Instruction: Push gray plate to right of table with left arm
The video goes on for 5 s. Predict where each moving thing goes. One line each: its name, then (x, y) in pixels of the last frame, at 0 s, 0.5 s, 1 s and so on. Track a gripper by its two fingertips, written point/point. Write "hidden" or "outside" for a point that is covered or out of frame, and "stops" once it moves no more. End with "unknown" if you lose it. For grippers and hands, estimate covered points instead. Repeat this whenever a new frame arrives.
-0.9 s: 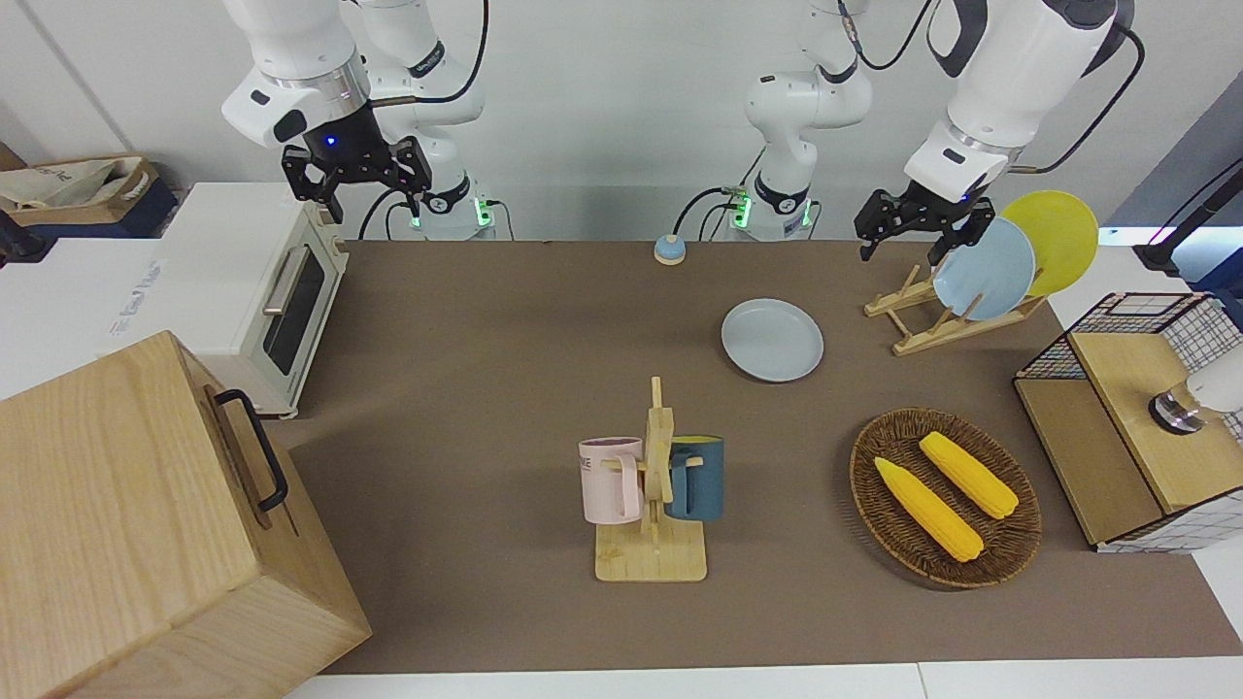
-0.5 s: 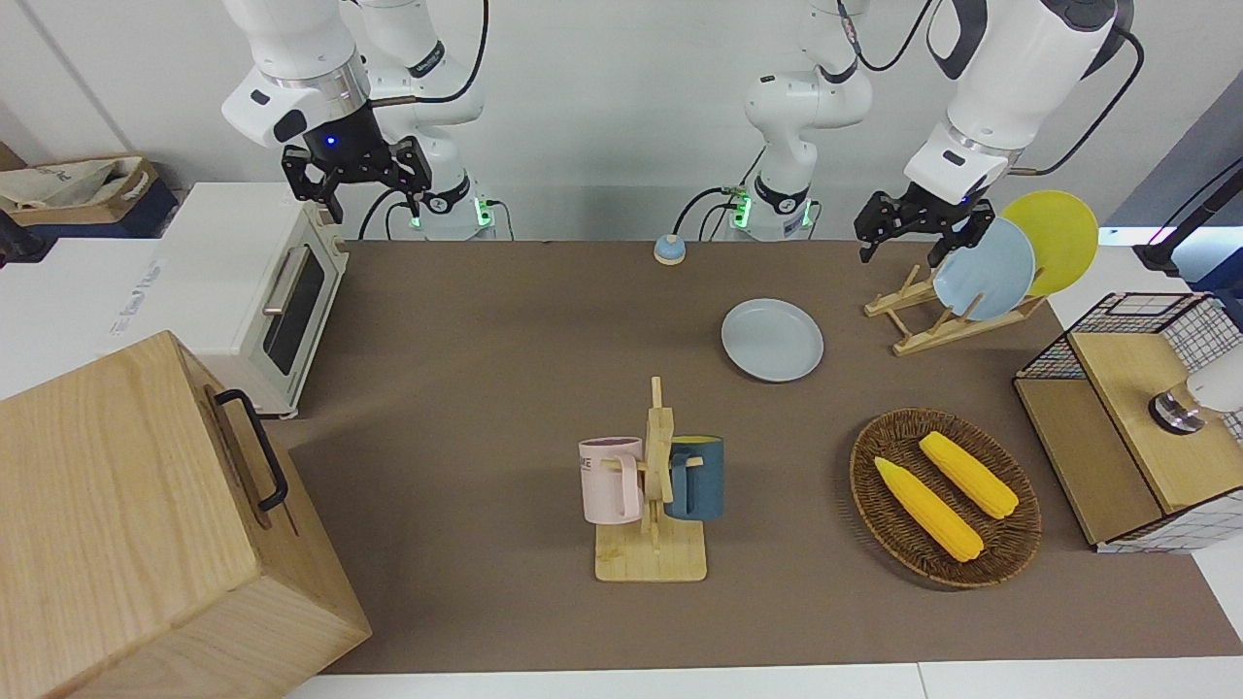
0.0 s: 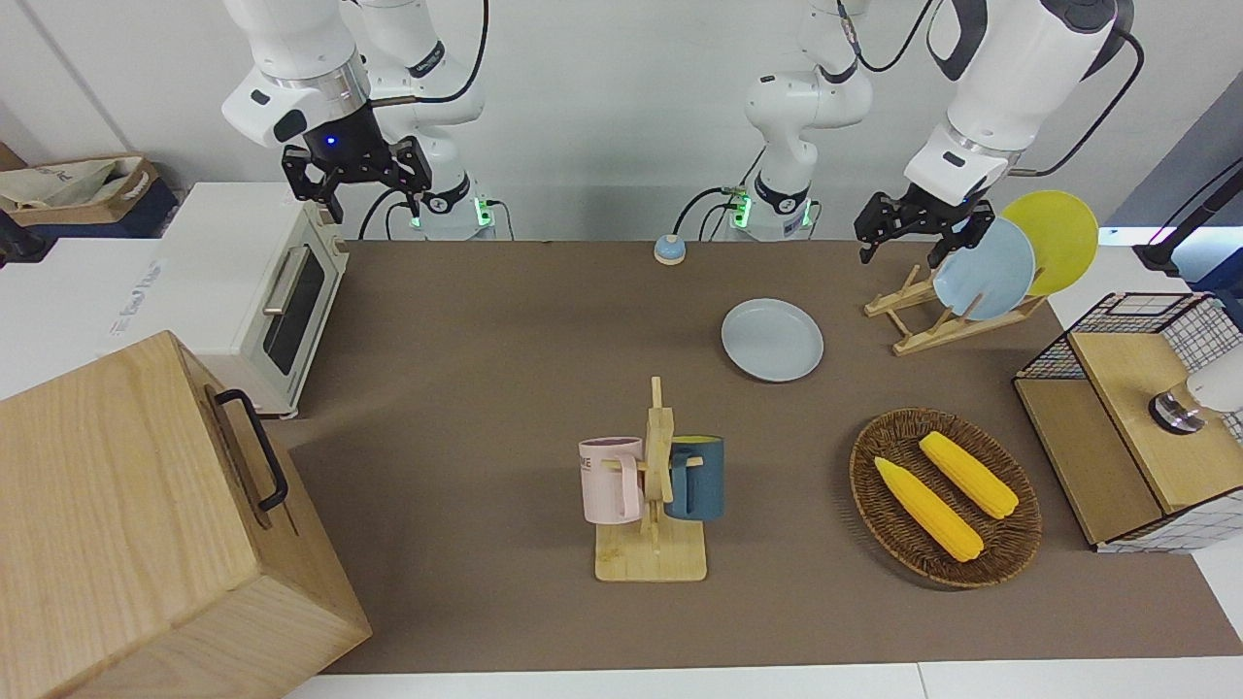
gray plate: (771, 340) (771, 340) (771, 340) (771, 340) (771, 340) (771, 340) (772, 340) (774, 340) (775, 340) (739, 343) (678, 348)
right gripper: (864, 262)/(932, 266) (861, 266)/(928, 270) (848, 278)/(909, 280) (828, 297)/(885, 299) (815, 318)/(868, 318) (806, 328)/(855, 328) (807, 332)/(843, 332) (812, 335)/(831, 335) (816, 338)/(820, 338) (779, 341)/(783, 341) (719, 344)/(723, 344)

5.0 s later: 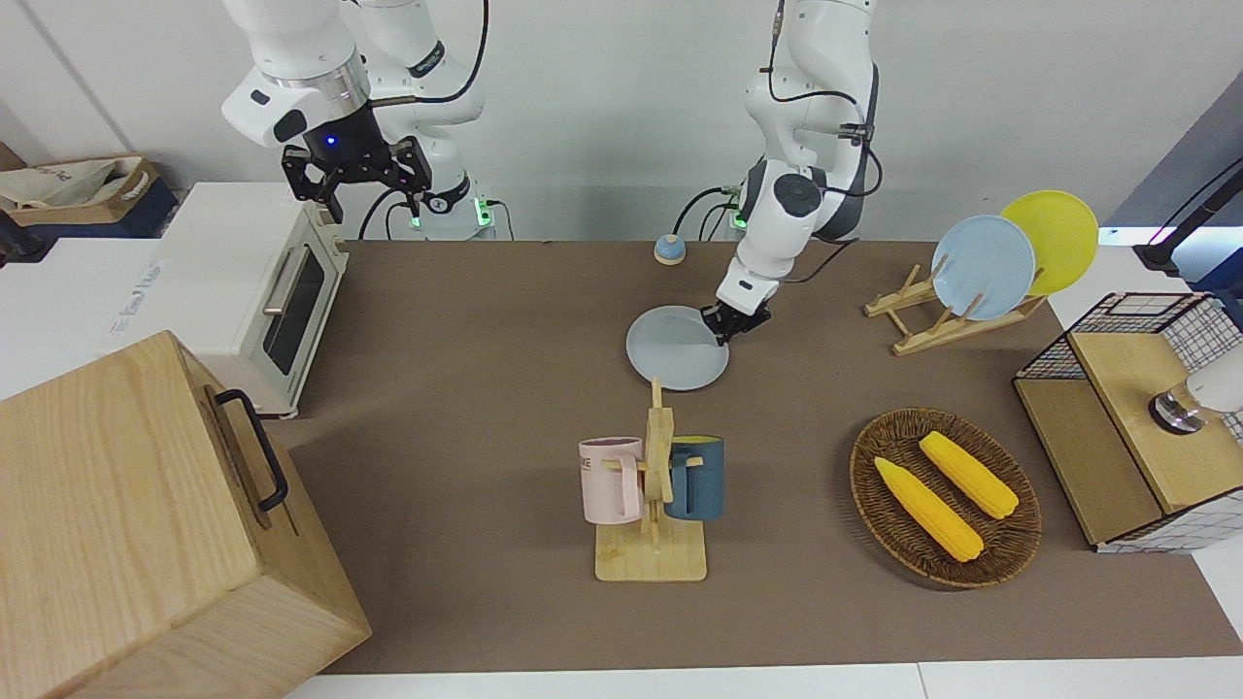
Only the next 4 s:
gray plate: (678, 348) (612, 351) (561, 351) (519, 351) (505, 349) stops
right gripper: (719, 344)/(723, 344) (655, 345)/(659, 345) (604, 343)/(608, 343) (563, 342)/(567, 342) (547, 342)/(559, 339) (559, 339)/(596, 333) (617, 328)/(670, 322) (706, 309)/(764, 308) (795, 291)/(858, 293)

